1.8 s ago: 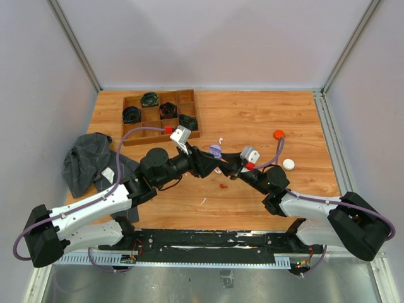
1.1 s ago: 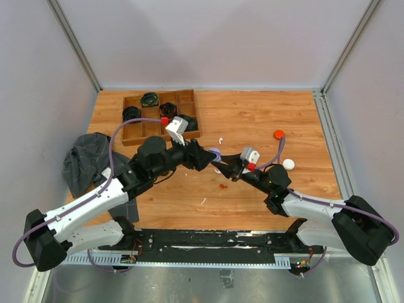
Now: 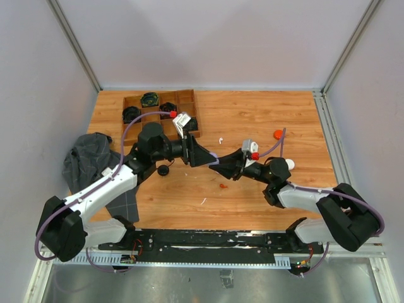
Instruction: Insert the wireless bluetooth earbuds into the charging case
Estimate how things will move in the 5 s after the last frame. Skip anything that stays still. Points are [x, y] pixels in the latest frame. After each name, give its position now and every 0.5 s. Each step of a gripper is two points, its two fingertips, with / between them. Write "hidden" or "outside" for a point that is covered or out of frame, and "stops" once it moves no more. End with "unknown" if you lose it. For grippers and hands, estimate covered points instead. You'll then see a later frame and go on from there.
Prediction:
purple charging case: [213, 159] [213, 161] [205, 157] [190, 160] [177, 164] stops
white charging case: [288, 164] [288, 164] [288, 164] hidden hidden hidden [288, 164] [288, 164] [288, 164] [283, 163] [271, 160]
robot's left gripper: [211, 154]/[216, 159] [204, 149]/[211, 154] [167, 141]/[186, 144] [145, 147]/[167, 148] [142, 145]/[165, 145] [142, 145]/[164, 145] [141, 146]/[163, 146] [141, 145]/[163, 145] [141, 145]/[163, 145] [146, 145]/[168, 147] [163, 151]/[181, 152]
robot's right gripper: [210, 164]/[211, 160] [211, 164]/[212, 160] [205, 161]/[207, 159] [189, 163]/[191, 162] [175, 165]/[181, 163] [184, 165]/[198, 157] [229, 152]/[248, 145] [272, 155]/[294, 156] [280, 160]/[297, 165] [282, 162]/[293, 166] [253, 153]/[264, 151]

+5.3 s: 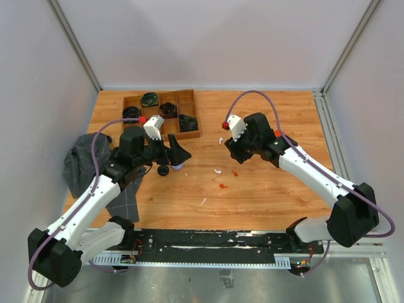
white charging case: hidden hidden hidden hidden [193, 154] [192, 153] [190, 152] [192, 154] [200, 159] [203, 165] [201, 166]
robot's left gripper: [175, 153]/[190, 154] [188, 162]/[197, 163] [196, 165]/[201, 166] [198, 165]/[199, 166] [193, 160]/[194, 161] [188, 153]/[189, 155] [187, 153]/[188, 155] [186, 153]/[190, 162] [189, 155]/[195, 170] [195, 159]/[198, 171] [196, 162]/[197, 174]
robot's right gripper: [232, 155]/[239, 147] [211, 169]/[211, 156] [199, 173]/[197, 160] [199, 175]/[196, 156] [205, 166]/[208, 145] [195, 161]/[199, 148] [190, 157]/[191, 151] [192, 158]/[193, 154] [201, 163]/[201, 158] [205, 169]/[206, 163] [203, 170]/[203, 165]

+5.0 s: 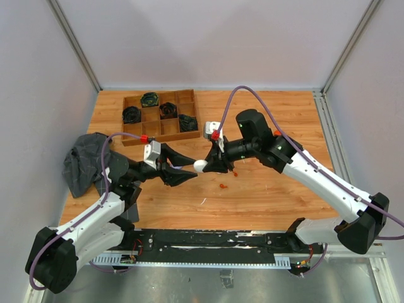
white charging case: [201, 166] [199, 169] [198, 170] [197, 170] [196, 168] [196, 168] [195, 168] [191, 163] [186, 158] [183, 156] [183, 156]
robot's left gripper: [196, 162]/[197, 174] [198, 165]/[198, 173] [198, 167]/[198, 172] [195, 169]/[196, 174] [194, 166]/[195, 172] [194, 167]/[195, 173] [195, 170]/[195, 175] [190, 164]/[192, 168] [185, 160]/[187, 163] [181, 157]/[184, 161] [181, 158]/[184, 161]
robot's right gripper: [203, 170]/[203, 165] [201, 174]/[201, 168] [201, 173]/[201, 167] [200, 172]/[201, 155] [198, 171]/[201, 152] [200, 168]/[204, 149] [201, 161]/[208, 142] [213, 157]/[225, 143] [213, 169]/[224, 159] [207, 170]/[215, 163] [209, 175]/[214, 170]

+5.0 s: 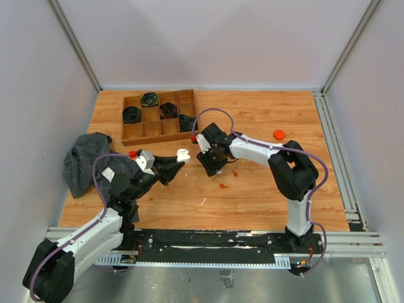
white earbud: [218, 172] [220, 175] [220, 175] [220, 175] [220, 175] [220, 175] [220, 176] [220, 176] [221, 176] [222, 170] [220, 159]
robot's right gripper: [209, 175]/[214, 170] [212, 183]/[217, 178] [215, 174]/[221, 168] [216, 175]/[222, 169] [216, 174]/[219, 171] [215, 172]/[220, 168] [217, 174]/[222, 170] [217, 175]/[221, 172] [219, 175]/[221, 173] [219, 165]/[221, 163] [217, 153]/[219, 151]

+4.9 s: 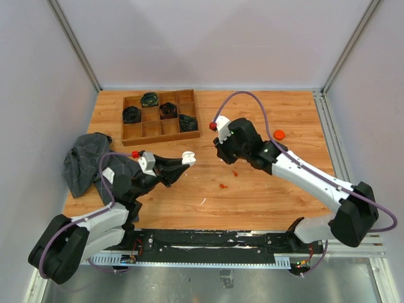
white earbud: [222, 160] [210, 152] [203, 156] [196, 160] [193, 161] [192, 161] [191, 160] [191, 161] stops
robot's right gripper: [218, 155]/[220, 152] [207, 153]/[209, 150] [199, 158]/[200, 155] [194, 160]/[195, 157] [191, 162]/[192, 158] [190, 163]/[191, 159] [189, 162]/[190, 158] [189, 163]/[190, 159] [189, 172]/[192, 158] [190, 170]/[199, 149] [189, 170]/[200, 147]

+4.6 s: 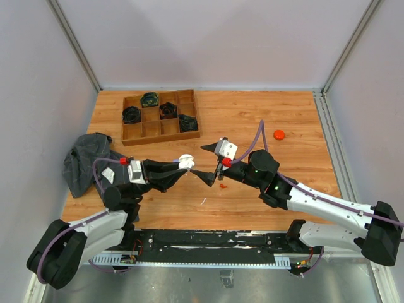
white earbud: [221, 140] hidden hidden hidden [221, 140] hidden [221, 140] [221, 141] [220, 142] [221, 153] [223, 168]
robot's left gripper: [185, 164]/[186, 169] [184, 164]/[186, 169] [184, 164]/[186, 169] [185, 165]/[186, 170] [184, 165]/[186, 170] [183, 160]/[185, 164] [183, 158]/[186, 162] [182, 158]/[185, 161] stops
robot's right gripper: [190, 169]/[200, 147] [189, 170]/[200, 147] [190, 167]/[202, 144] [192, 166]/[205, 143] [198, 164]/[211, 142] [214, 142]/[230, 132] [219, 135]/[230, 131] [219, 137]/[224, 136] [219, 138]/[223, 137] [219, 148]/[221, 147] [222, 167]/[226, 165]

